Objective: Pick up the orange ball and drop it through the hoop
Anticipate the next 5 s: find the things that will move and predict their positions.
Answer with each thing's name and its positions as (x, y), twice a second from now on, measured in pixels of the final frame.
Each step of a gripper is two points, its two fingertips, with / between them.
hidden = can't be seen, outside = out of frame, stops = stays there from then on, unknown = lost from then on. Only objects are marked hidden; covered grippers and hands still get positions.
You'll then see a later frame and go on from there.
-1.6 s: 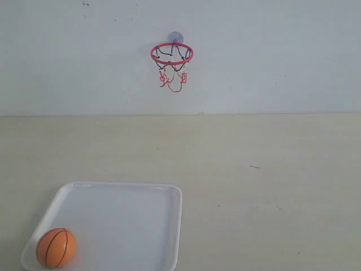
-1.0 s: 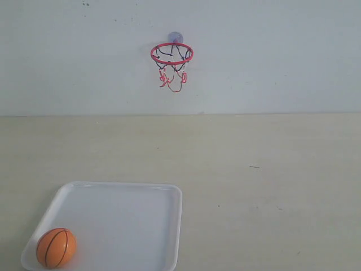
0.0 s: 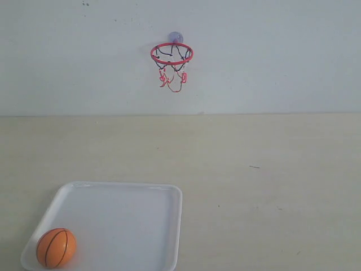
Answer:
robot's left gripper: outside outside outside outside outside outside outside (54, 174)/(55, 173) (30, 229)/(32, 230) (40, 190)/(76, 201) (39, 232)/(77, 242)

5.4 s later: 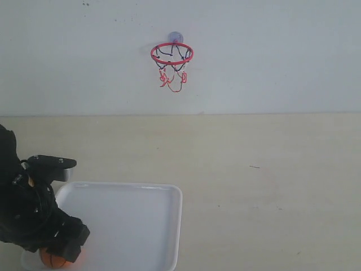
small orange basketball: (59, 248) (61, 220) (80, 153) (98, 87) (116, 20) (117, 52) (118, 32) (134, 24) (155, 17) (159, 26) (161, 31)
robot's left gripper: (38, 248)/(76, 258) (43, 229)/(71, 238) (60, 71)/(90, 76) (91, 43)/(117, 42) (105, 28)/(128, 21) (98, 53)/(121, 51) (105, 36)/(122, 32) (132, 29)/(146, 25) (150, 22)/(162, 21) (150, 28)/(162, 26) (151, 37)/(163, 35)

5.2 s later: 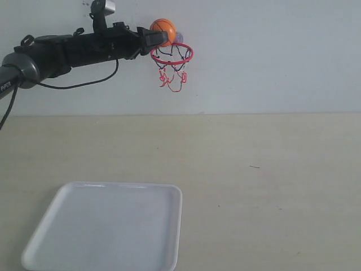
small orange basketball: (162, 33) (166, 46) (170, 60) (199, 90) (229, 109) (259, 118) (262, 119) (257, 119) (243, 116) (231, 113) (236, 114)
robot's left gripper: (156, 37)/(168, 36) (159, 38)/(172, 37) (156, 39)/(172, 37) (159, 36)/(160, 36) (111, 42)/(112, 42) (105, 70)/(106, 70) (112, 246)/(112, 248) outside outside outside outside

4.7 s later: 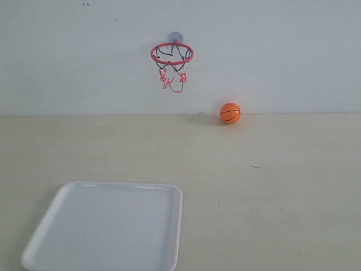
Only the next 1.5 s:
small orange basketball: (230, 113) (240, 115) (248, 117) (240, 115)

